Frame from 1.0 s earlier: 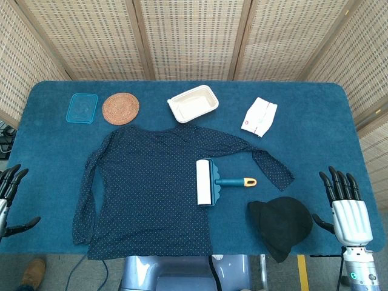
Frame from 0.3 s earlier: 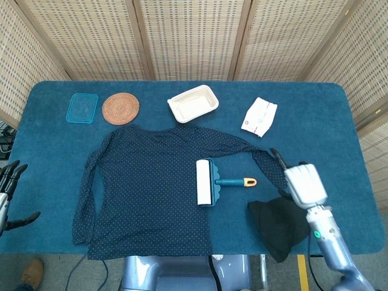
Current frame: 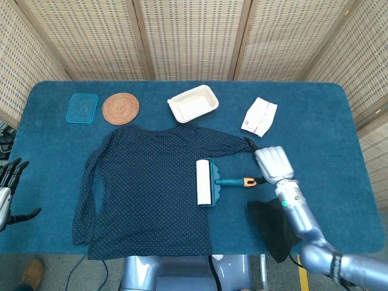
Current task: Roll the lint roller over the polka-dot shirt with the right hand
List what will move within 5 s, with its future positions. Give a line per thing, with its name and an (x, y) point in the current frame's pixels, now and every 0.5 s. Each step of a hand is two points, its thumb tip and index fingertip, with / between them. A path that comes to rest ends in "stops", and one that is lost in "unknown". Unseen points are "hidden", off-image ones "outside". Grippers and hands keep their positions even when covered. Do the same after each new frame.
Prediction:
teal lint roller with white roll: (221, 182) (221, 182) (221, 182) (221, 182) (221, 182) (216, 179) (204, 170) (184, 172) (185, 173) (211, 165) (209, 168)
left robot hand: (41, 209)/(28, 162) (43, 207)/(31, 160) (44, 208)/(33, 161) (44, 208)/(33, 161) (44, 207)/(33, 161) (45, 207)/(34, 161) (46, 207)/(36, 161) (45, 204)/(35, 158) (46, 204)/(36, 158) (47, 205)/(39, 159) (48, 205)/(40, 159)
right robot hand: (254, 179)/(246, 138) (219, 183)/(216, 157) (226, 182)/(228, 168) (224, 184)/(227, 175) (224, 184)/(226, 177) (222, 181)/(224, 174) (207, 171)/(207, 163) (195, 170)/(189, 160) (195, 173)/(195, 161) (219, 168)/(221, 155) (218, 172)/(219, 159)

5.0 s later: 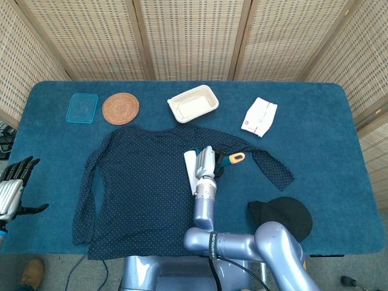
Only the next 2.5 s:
teal lint roller with white roll: (209, 168) (188, 178) (189, 179) (216, 168) (222, 165) (219, 166)
right robot hand: (218, 172)/(219, 159) (198, 181)/(198, 168) (200, 181)/(200, 168) (226, 171)/(227, 158) (230, 167)/(224, 146) (233, 164)/(224, 132)

